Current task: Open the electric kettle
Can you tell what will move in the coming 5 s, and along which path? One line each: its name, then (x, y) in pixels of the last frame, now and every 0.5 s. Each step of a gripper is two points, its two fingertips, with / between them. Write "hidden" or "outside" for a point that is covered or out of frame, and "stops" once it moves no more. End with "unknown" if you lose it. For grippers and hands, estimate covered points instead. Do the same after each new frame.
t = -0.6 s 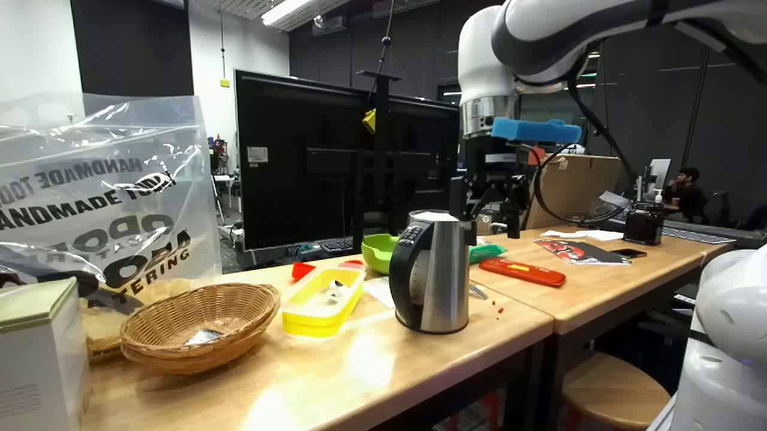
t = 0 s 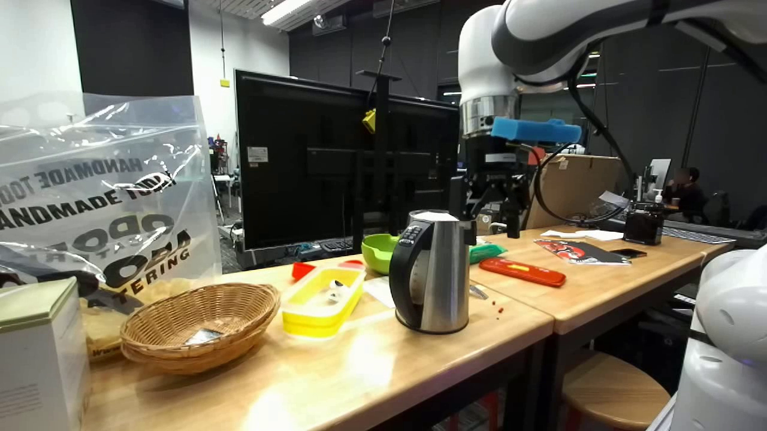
black robot gripper: (471, 243)/(513, 237) (468, 240)/(508, 234) (464, 237)/(503, 231) (454, 224)/(486, 219) (459, 216)/(475, 215) (461, 215)/(467, 214) (438, 213)/(442, 213) (400, 205)/(403, 205) (398, 188)/(402, 188) (408, 187)/(412, 187) (420, 192)/(424, 192)

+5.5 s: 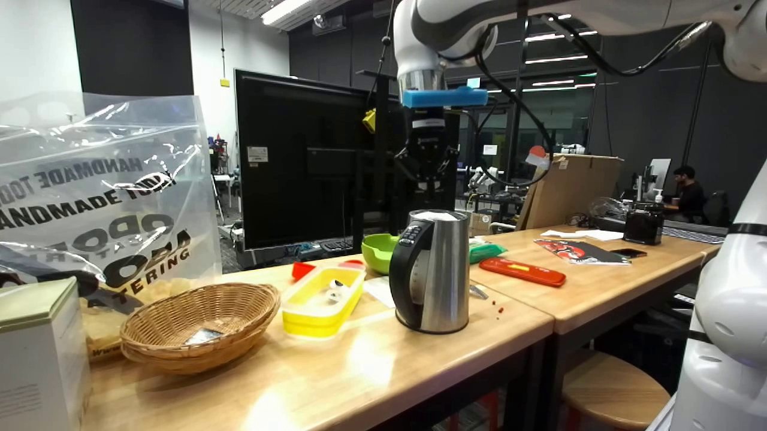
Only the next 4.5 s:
black robot gripper: (429, 204)/(433, 204) (434, 208)/(437, 207) (434, 210)/(438, 209) (435, 213)/(439, 211) (433, 217)/(437, 216) (432, 220)/(436, 218) (428, 219)/(432, 218) stops

